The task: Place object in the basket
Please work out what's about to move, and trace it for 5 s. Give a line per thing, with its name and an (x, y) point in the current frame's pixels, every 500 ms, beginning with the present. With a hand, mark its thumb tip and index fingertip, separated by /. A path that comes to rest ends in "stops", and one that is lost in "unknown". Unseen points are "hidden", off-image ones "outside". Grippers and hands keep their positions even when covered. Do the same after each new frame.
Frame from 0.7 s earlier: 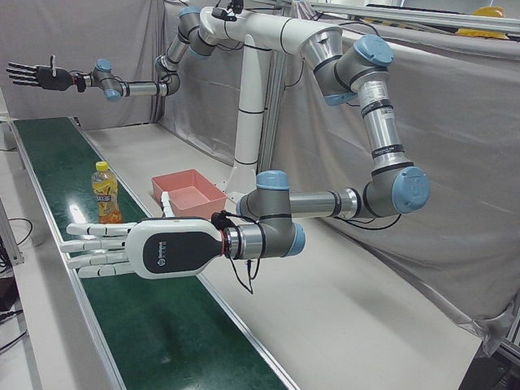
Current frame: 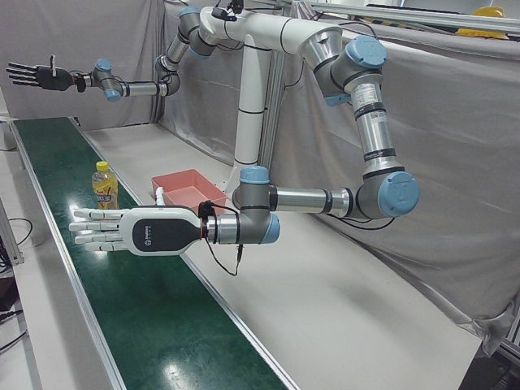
yellow-capped drink bottle: (106, 197) (106, 197) (106, 197) (106, 197) (106, 196) (106, 196) (111, 190) (118, 182) (130, 176) (150, 172) (171, 169)
right robot hand: (159, 188)/(75, 213) (158, 195)/(81, 214) (153, 194)/(82, 210) (145, 182)/(74, 198) (136, 173)/(69, 187) (128, 169)/(70, 180) (128, 165)/(79, 173) (131, 161)/(92, 167) (139, 158)/(109, 162) (158, 156)/(132, 160) (178, 154)/(156, 157)

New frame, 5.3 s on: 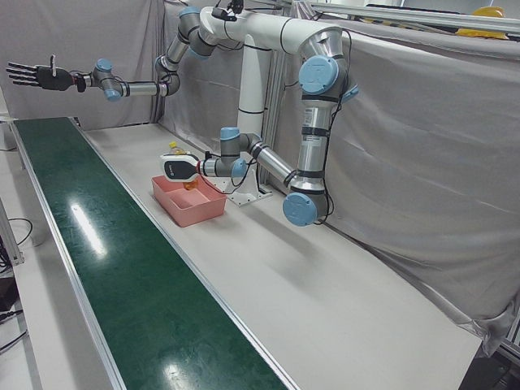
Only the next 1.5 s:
yellow-capped drink bottle: (183, 167) (195, 178) (206, 189) (214, 196)
right robot hand: (188, 153)/(169, 156) (194, 151)/(164, 157) (200, 148)/(159, 158) (204, 147)/(156, 159)

